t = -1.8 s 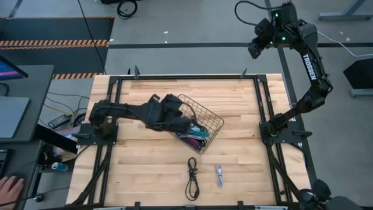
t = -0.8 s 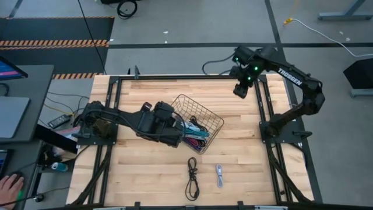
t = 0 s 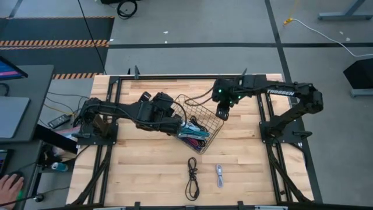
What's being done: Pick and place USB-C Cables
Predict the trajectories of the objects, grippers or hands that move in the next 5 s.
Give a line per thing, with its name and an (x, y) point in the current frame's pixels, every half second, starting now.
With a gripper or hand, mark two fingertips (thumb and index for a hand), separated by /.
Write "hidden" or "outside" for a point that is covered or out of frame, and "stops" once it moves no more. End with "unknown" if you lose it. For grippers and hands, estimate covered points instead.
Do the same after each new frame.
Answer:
wire basket of cables: (191, 124) (191, 124) (191, 124) (195, 121) (196, 114) (197, 109) stops
black computer mouse: (15, 178) (15, 178) (15, 179) (19, 179) (21, 180) (23, 181) (24, 181) (22, 181) (16, 180) stops
human hand: (0, 181)/(8, 175) (0, 181)/(8, 175) (0, 182)/(9, 175) (2, 184)/(14, 175) (3, 185)/(16, 176) (5, 187)/(19, 176) (7, 187)/(22, 177) (5, 186)/(19, 176) (1, 183)/(11, 174) stops
robot's right gripper: (217, 111)/(219, 106) (214, 117)/(216, 112) (215, 118)/(216, 112) (219, 119)/(221, 113) (219, 108)/(220, 103) (213, 100)/(214, 94) (210, 99)/(211, 93) (202, 94)/(204, 89) (202, 86)/(204, 80) (215, 73)/(217, 67) (230, 75)/(232, 69)

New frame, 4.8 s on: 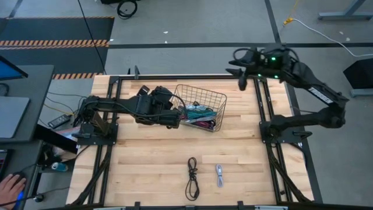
human hand: (1, 183)/(12, 174) (0, 181)/(9, 174) (0, 181)/(9, 174) (0, 181)/(8, 174) (0, 181)/(8, 174) (0, 181)/(8, 174) (0, 182)/(7, 175) (0, 183)/(4, 176) (0, 183)/(5, 176) stops
robot's right gripper: (226, 69)/(228, 63) (236, 87)/(236, 81) (240, 110)/(240, 105) (233, 122)/(234, 116) (229, 120)/(230, 114) (227, 114)/(228, 108) (227, 114)/(228, 108) (232, 121)/(233, 115) (235, 134)/(237, 129) (234, 151)/(237, 145) (228, 172)/(233, 165)

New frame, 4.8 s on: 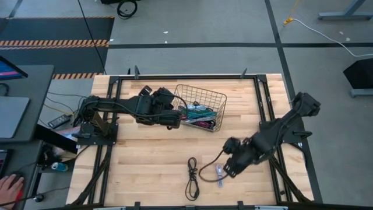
small white bundled cable: (219, 176) hidden hidden hidden (219, 121) (212, 119) (203, 117) (200, 123) stops
robot's left gripper: (163, 95)/(168, 100) (163, 97)/(168, 102) (164, 99)/(169, 104) (164, 100)/(169, 105) (164, 100)/(169, 105) (164, 99)/(169, 105) (164, 99)/(169, 105) (164, 99)/(169, 105) (164, 107)/(169, 112) (165, 137)/(171, 141) (181, 161)/(187, 164)
robot's right gripper: (230, 164)/(234, 158) (223, 182)/(229, 175) (217, 186)/(224, 179) (221, 182)/(221, 181) (228, 146)/(229, 145) (211, 115)/(211, 114) (208, 120)/(208, 119) (205, 123)/(206, 117) (209, 151)/(209, 144) (212, 153)/(210, 145) (221, 146)/(217, 136)

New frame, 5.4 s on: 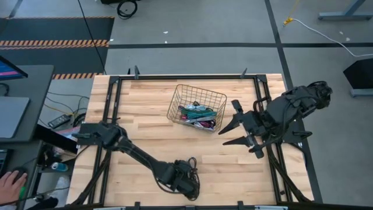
black bundled cable: (192, 179) (192, 179) (193, 175) (194, 166) (189, 135) (189, 103) (192, 98) (192, 104) (192, 111) stops
robot's left gripper: (182, 181)/(188, 184) (189, 180)/(194, 183) (191, 181)/(196, 184) (196, 178)/(196, 178) (185, 142)/(185, 143) (187, 102)/(187, 103) (185, 99)/(185, 99) (188, 108)/(187, 110) (194, 99)/(194, 103) (183, 98)/(184, 102) (172, 112)/(173, 116)
robot's right gripper: (224, 144)/(220, 134) (233, 138)/(229, 128) (237, 138)/(232, 128) (239, 136)/(234, 126) (243, 128)/(239, 117) (242, 123)/(239, 113) (241, 120)/(238, 110) (240, 117)/(237, 107) (240, 100)/(241, 92) (239, 97)/(240, 95) (216, 102)/(216, 102)

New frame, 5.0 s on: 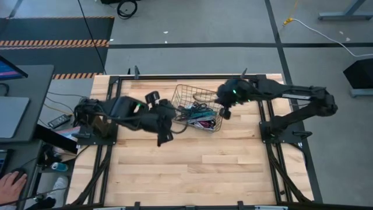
wire basket of cables: (197, 108) (197, 108) (197, 108) (197, 109) (196, 113) (200, 128) (196, 128) (194, 126) stops
small white bundled cable: (199, 124) (199, 124) (199, 124) (199, 125) (198, 130) (205, 143) (201, 143) stops
black bundled cable: (193, 111) (193, 111) (193, 111) (193, 112) (193, 115) (197, 129) (192, 128) (190, 127) stops
robot's right gripper: (216, 102)/(216, 102) (213, 99)/(214, 96) (214, 95)/(215, 90) (215, 99)/(216, 95) (213, 101)/(213, 101) (214, 113)/(214, 113) (207, 111)/(207, 110) (206, 109)/(206, 107) (201, 98)/(201, 94) (220, 84)/(220, 79) (259, 89)/(258, 84)

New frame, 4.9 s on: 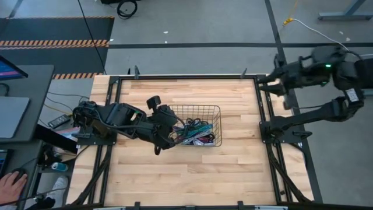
robot's left gripper: (176, 117)/(177, 121) (164, 115)/(166, 119) (157, 126)/(157, 131) (152, 128)/(153, 131) (152, 126)/(152, 130) (152, 126)/(152, 130) (152, 127)/(152, 131) (152, 127)/(152, 131) (151, 127)/(152, 131) (150, 122)/(150, 126) (146, 118)/(147, 122)
robot's right gripper: (254, 89)/(253, 84) (263, 98)/(262, 93) (268, 103)/(266, 99) (245, 122)/(244, 118) (232, 131)/(231, 129) (224, 133)/(224, 130) (220, 134)/(219, 131) (218, 131)/(217, 128) (222, 126)/(221, 123) (237, 108)/(236, 104) (245, 102)/(244, 97)

